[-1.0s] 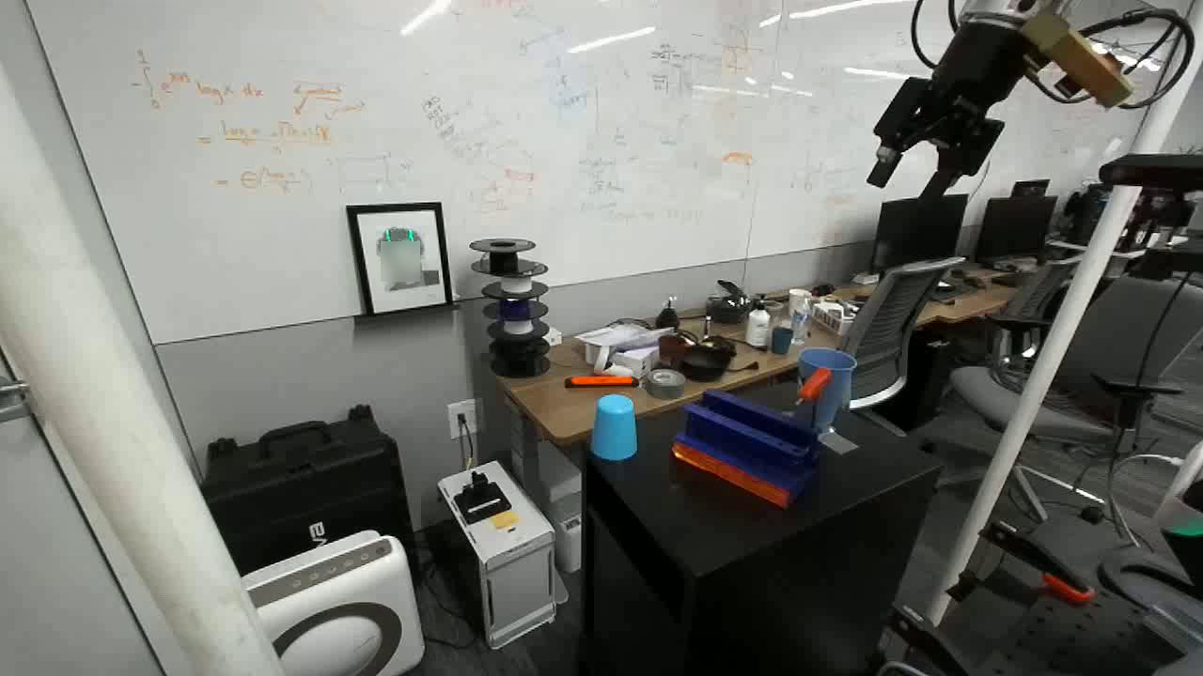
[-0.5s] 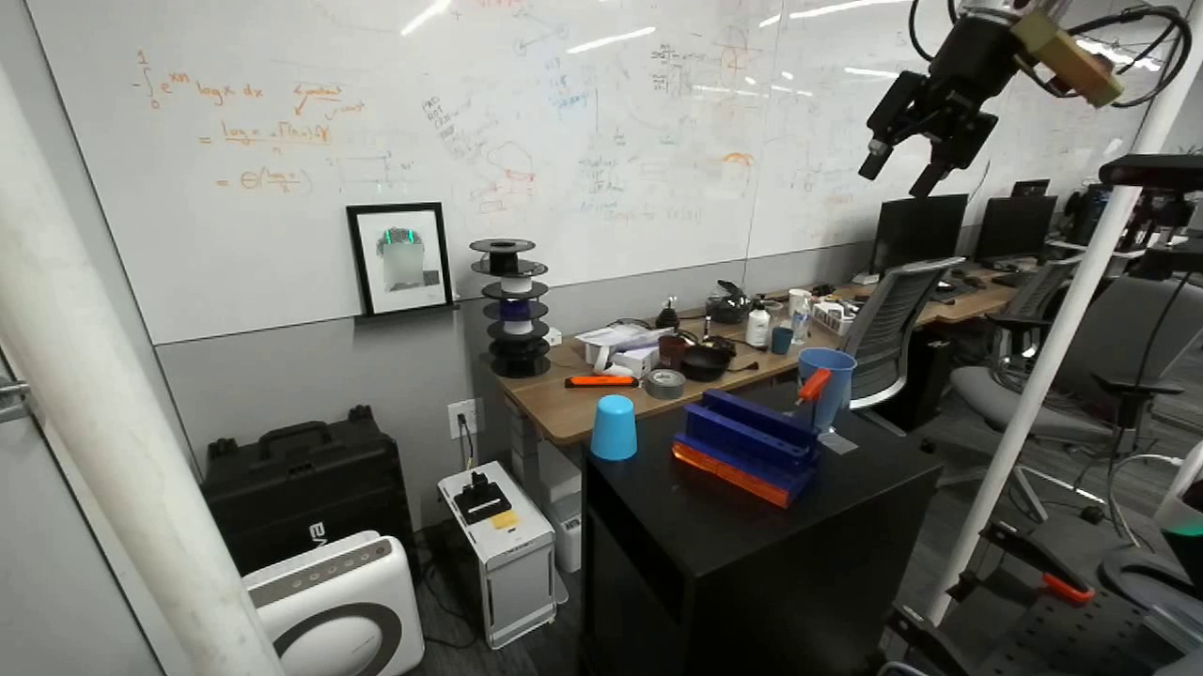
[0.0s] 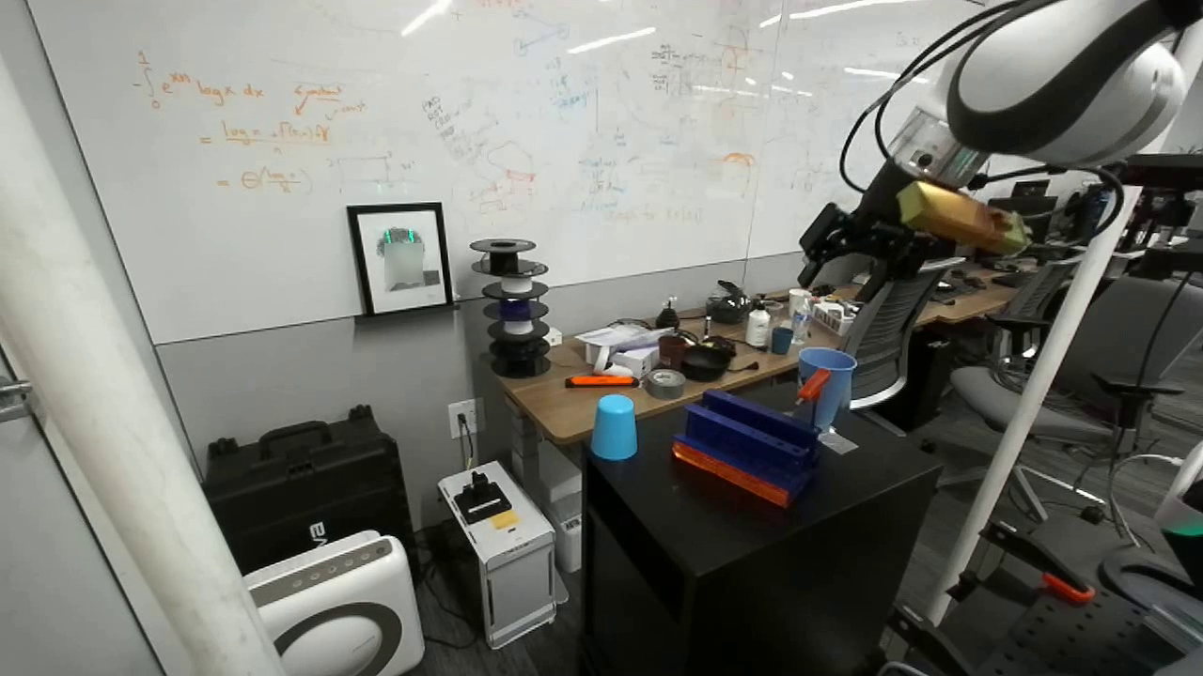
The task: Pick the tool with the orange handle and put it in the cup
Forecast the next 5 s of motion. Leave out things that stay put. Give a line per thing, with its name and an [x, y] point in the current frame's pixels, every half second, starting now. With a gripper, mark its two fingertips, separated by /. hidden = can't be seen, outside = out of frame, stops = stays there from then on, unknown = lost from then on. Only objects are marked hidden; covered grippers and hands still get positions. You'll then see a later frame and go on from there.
orange-handled T-handle hex key: [806, 398] [805, 400] [806, 403] [802, 405] [787, 396] [813, 390] [839, 384] [846, 359] [852, 320] [860, 270] [859, 268]
blue and orange tool rack: [746, 447] [746, 447] [746, 447] [728, 443] [708, 435] [734, 440] [760, 444] stops
gripper: [860, 298]/[804, 286] [838, 376]/[780, 362] [830, 419]/[784, 406] [796, 410]/[784, 407] [771, 390]/[764, 387] [790, 378]/[783, 376] [830, 389]/[822, 387] [846, 382]/[838, 381] [840, 323]/[833, 322] [853, 254]/[846, 253] [849, 275]/[843, 273]

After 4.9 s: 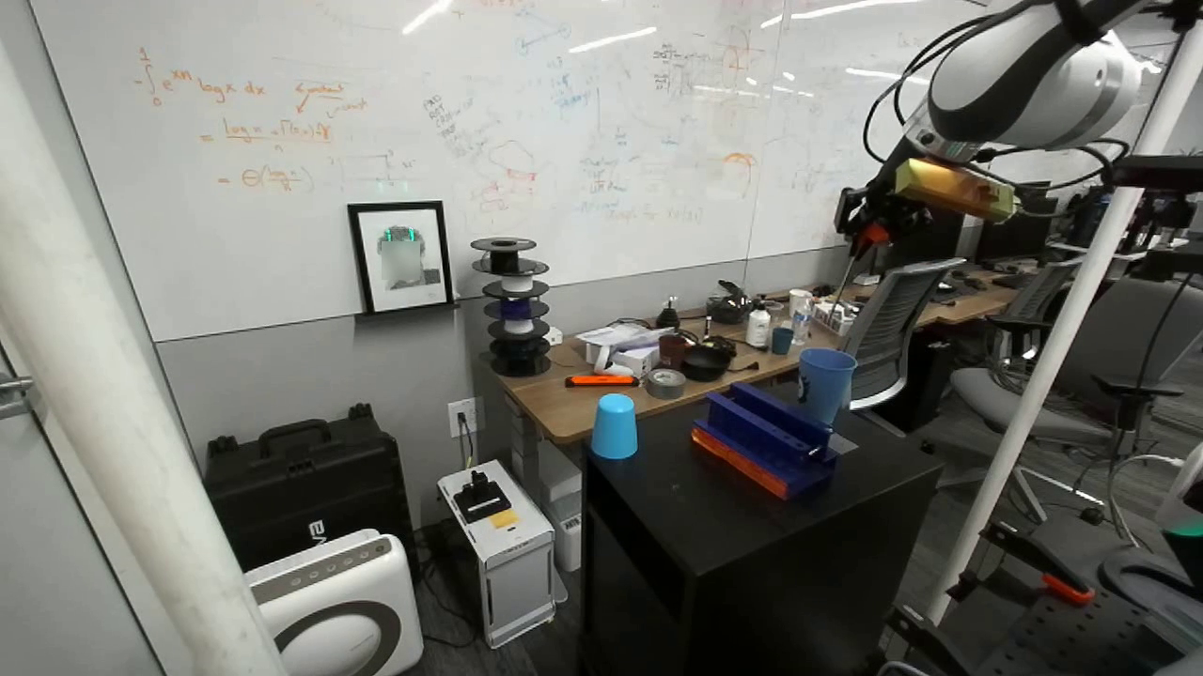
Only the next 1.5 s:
orange-handled T-handle hex key: [861, 255] [854, 304] [836, 346] [825, 374]
gripper: [852, 257]/[846, 256] [848, 326]/[841, 325] [837, 309]/[816, 303] [862, 224]/[814, 194]

